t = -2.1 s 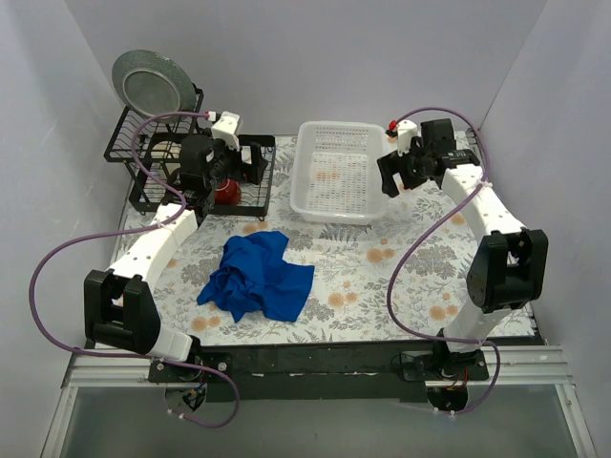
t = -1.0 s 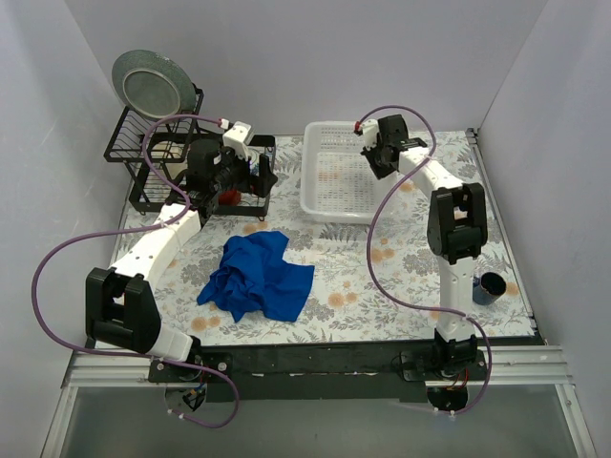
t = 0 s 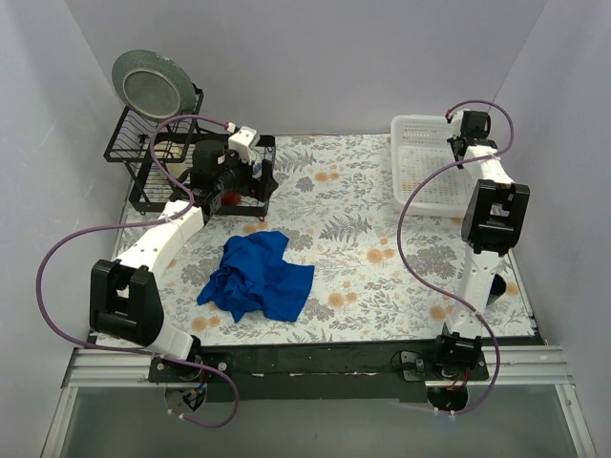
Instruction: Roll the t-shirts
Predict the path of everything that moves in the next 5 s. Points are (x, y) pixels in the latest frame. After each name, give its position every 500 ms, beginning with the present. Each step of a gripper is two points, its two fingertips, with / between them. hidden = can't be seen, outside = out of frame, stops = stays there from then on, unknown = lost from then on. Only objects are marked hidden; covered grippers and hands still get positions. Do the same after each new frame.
white plastic basket: (443, 166) (449, 165) (449, 165) (455, 165) (466, 165) stops
blue printed t-shirt: (257, 279) (257, 279) (257, 279) (257, 279) (257, 279) (257, 279) (254, 276) (251, 273) (251, 271) (261, 258) (292, 238)
robot's left gripper: (250, 171)/(279, 184) (250, 171)/(279, 183) (253, 172)/(281, 184) (254, 171)/(282, 183) (248, 173)/(277, 186) (246, 225)/(265, 249) (252, 253)/(256, 260) (243, 235)/(246, 238) (216, 239)/(236, 258) (206, 241)/(229, 258) (218, 240)/(238, 260)
robot's right gripper: (470, 162)/(470, 162) (481, 157)/(481, 157) (464, 154)/(464, 154) (472, 185)/(472, 185) (493, 183)/(493, 183) (435, 170)/(452, 157) (358, 244)/(367, 226) (301, 267)/(303, 251) (283, 272)/(286, 255) (297, 242)/(297, 242) (351, 170)/(351, 170)

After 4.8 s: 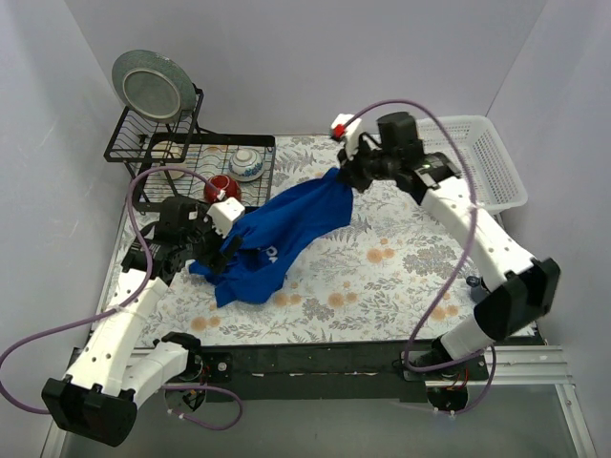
blue printed t-shirt: (279, 239) (308, 238) (328, 239) (328, 239) (348, 179) (347, 206) (351, 239) (357, 249) stops
robot's left gripper: (210, 238)/(232, 257) (230, 248)/(247, 269) (241, 247)/(259, 264) (260, 252)/(262, 253) (238, 122)/(240, 124) (238, 145)/(241, 148) (318, 160)/(322, 165) (284, 206)/(305, 227) (278, 234)/(301, 249) (302, 210)/(322, 224) (325, 212)/(338, 220)
robot's right gripper: (334, 178)/(334, 178) (372, 172)/(372, 172) (394, 176)/(394, 176) (400, 178)/(400, 178) (464, 90)/(464, 90) (464, 147)/(464, 147) (409, 234)/(421, 229) (405, 217)/(419, 208) (392, 200)/(404, 189) (394, 203)/(406, 191) (395, 210)/(407, 198)

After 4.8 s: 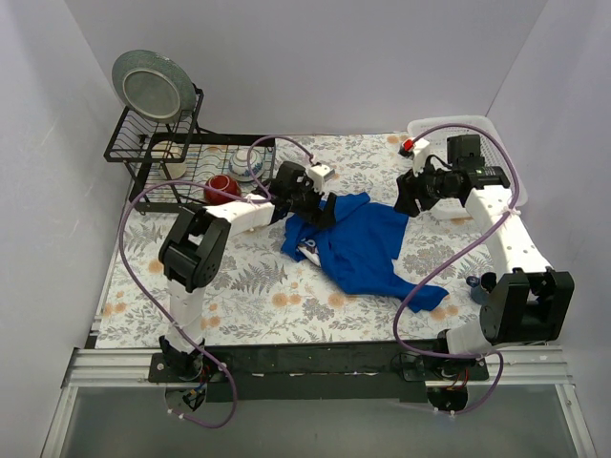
blue printed t-shirt: (358, 249) (358, 252) (351, 258) (344, 262) (344, 262) (344, 261) (347, 258) (355, 255) stops
robot's left gripper: (319, 210)/(336, 223) (335, 214)/(339, 217) (261, 256)/(270, 274) (273, 258)/(280, 277) (302, 285)/(303, 305) (304, 295)/(305, 304) (316, 263)/(317, 265) (318, 222)/(319, 224) stops
robot's right gripper: (395, 208)/(407, 196) (392, 210)/(404, 199) (386, 220)/(397, 210) (364, 246)/(368, 230) (369, 253)/(374, 238) (372, 260)/(376, 244) (364, 259)/(370, 243) (368, 225)/(375, 231) (352, 224)/(354, 236) (340, 222)/(343, 233) (332, 225)/(334, 232)

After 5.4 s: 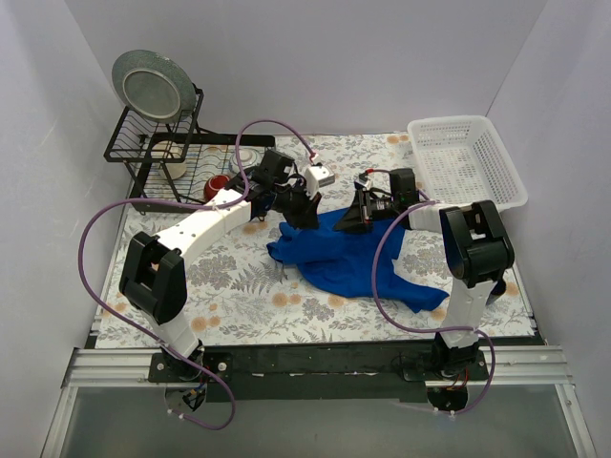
blue printed t-shirt: (355, 255) (355, 252) (358, 241) (366, 224) (372, 213) (378, 203) (359, 164) (359, 142) (366, 189) (355, 260) (355, 261)
robot's left gripper: (318, 225)/(319, 227) (312, 226)/(318, 235) (283, 193)/(304, 220) (304, 245)/(324, 263) (303, 244)/(330, 252) (323, 237)/(330, 239) (269, 149)/(271, 149) (243, 85)/(246, 87) (235, 152)/(238, 154) (259, 249)/(262, 252) (245, 237)/(260, 261)
robot's right gripper: (332, 228)/(333, 229) (330, 222)/(330, 222) (367, 147)/(367, 147) (383, 97)/(383, 97) (412, 89)/(412, 89) (427, 76)/(427, 76) (459, 56)/(459, 56) (511, 33)/(511, 33) (512, 94)/(512, 94) (432, 184)/(432, 184) (424, 192)/(424, 192)

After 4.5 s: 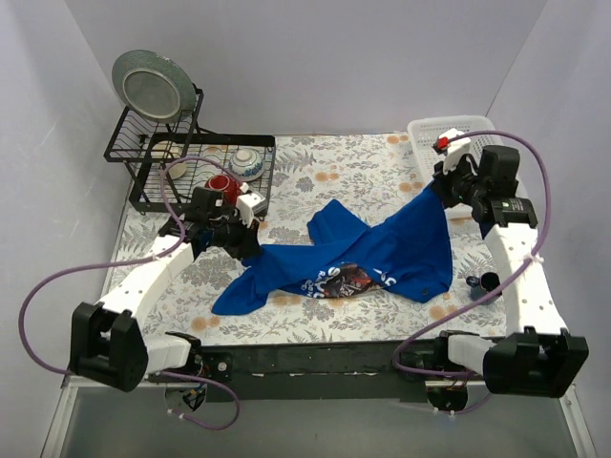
blue printed t-shirt: (355, 260) (355, 261) (355, 262) (355, 262) (355, 262) (355, 261) (337, 221) (317, 185) (315, 204) (318, 266) (328, 324)
robot's left gripper: (259, 249)/(262, 252) (245, 237)/(260, 262) (256, 269)/(265, 288) (257, 270)/(264, 283) (258, 271)/(263, 281) (259, 266)/(260, 268) (204, 159)/(206, 161) (135, 126)/(139, 128) (29, 139)/(36, 140) (8, 120)/(17, 122) (221, 227)/(223, 229)
robot's right gripper: (432, 184)/(432, 184) (424, 192)/(424, 192) (426, 195)/(426, 195) (427, 197)/(427, 197) (427, 201)/(427, 201) (427, 198)/(427, 198) (451, 123)/(451, 123) (492, 91)/(492, 91) (574, 106)/(574, 106) outside (424, 183)/(424, 183)

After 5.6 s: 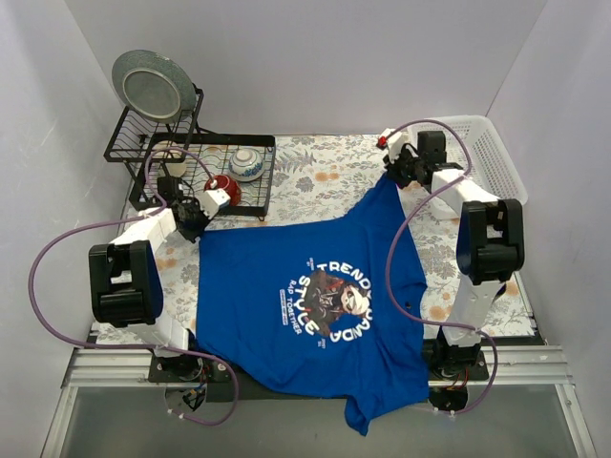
blue printed t-shirt: (318, 303) (313, 299) (312, 301) (312, 312) (311, 319) stops
robot's left gripper: (201, 232)/(203, 233) (199, 223)/(201, 224) (200, 239)/(202, 241) (194, 261)/(195, 263) (188, 269)/(189, 272) (190, 292)/(190, 295) (182, 261)/(188, 277) (191, 243)/(205, 252) (193, 258)/(204, 268) (201, 268)/(205, 273) (202, 269)/(205, 272)
robot's right gripper: (387, 175)/(387, 175) (382, 172)/(382, 172) (397, 193)/(397, 193) (409, 244)/(409, 244) (414, 272)/(414, 272) (418, 293)/(418, 293) (419, 280)/(424, 263) (398, 251)/(404, 238) (393, 241)/(400, 229) (394, 250)/(400, 239) (406, 255)/(411, 245)

